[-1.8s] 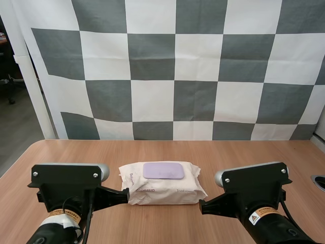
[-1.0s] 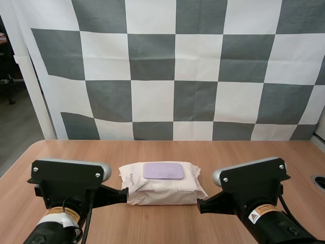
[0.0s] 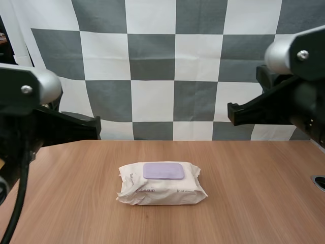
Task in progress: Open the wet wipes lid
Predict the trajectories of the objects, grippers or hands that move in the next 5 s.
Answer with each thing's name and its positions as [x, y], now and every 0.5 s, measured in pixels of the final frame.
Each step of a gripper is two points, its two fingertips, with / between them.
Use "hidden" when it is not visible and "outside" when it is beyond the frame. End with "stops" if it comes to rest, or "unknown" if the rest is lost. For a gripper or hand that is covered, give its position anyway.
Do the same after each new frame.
wet wipes pack with purple lid: [162, 183] [162, 183] [162, 183] [162, 183] [162, 183] [164, 184] [165, 184] [167, 185] stops
robot's left gripper: [59, 82]/[59, 82] [107, 128]/[107, 128] [112, 162]/[135, 184] [119, 171]/[137, 194] [133, 181]/[148, 203] [144, 193]/[146, 196] [150, 195]/[151, 198] stops
robot's right gripper: [265, 69]/[265, 69] [227, 117]/[227, 117] [212, 148]/[236, 130] [207, 151]/[229, 133] [206, 151]/[229, 132] [206, 152]/[228, 132] [186, 179]/[200, 156] [174, 185]/[177, 158] [173, 190]/[173, 163] [172, 183]/[172, 167] [173, 190]/[173, 173]

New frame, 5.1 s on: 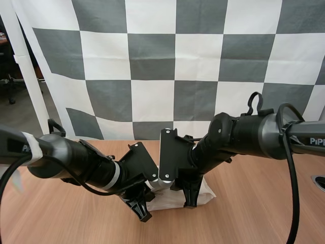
robot's left gripper: [152, 197]/[153, 199] [152, 197]/[153, 199] [153, 198]/[153, 200] [152, 198]/[153, 199] [152, 199]/[153, 200] [152, 199]/[153, 200] [151, 196]/[157, 209] [151, 171]/[161, 197] [155, 126]/[160, 135] [123, 118]/[123, 118] [107, 149]/[107, 149]
robot's right gripper: [174, 191]/[174, 174] [172, 181]/[172, 177] [170, 166]/[170, 165] [170, 155]/[171, 154] [166, 153]/[166, 152] [168, 161]/[168, 161] [175, 142]/[175, 142] [211, 114]/[211, 114] [231, 79]/[231, 79] [236, 87]/[236, 87] [226, 125]/[226, 125]

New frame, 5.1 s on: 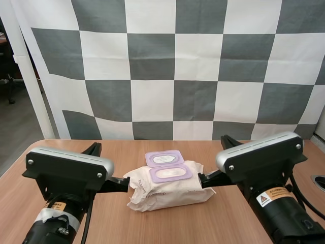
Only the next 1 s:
robot's left gripper: [101, 149]/[101, 149] [107, 163]/[107, 163] [100, 174]/[100, 174]
robot's right gripper: [227, 134]/[227, 134] [225, 168]/[225, 168] [230, 183]/[230, 183]

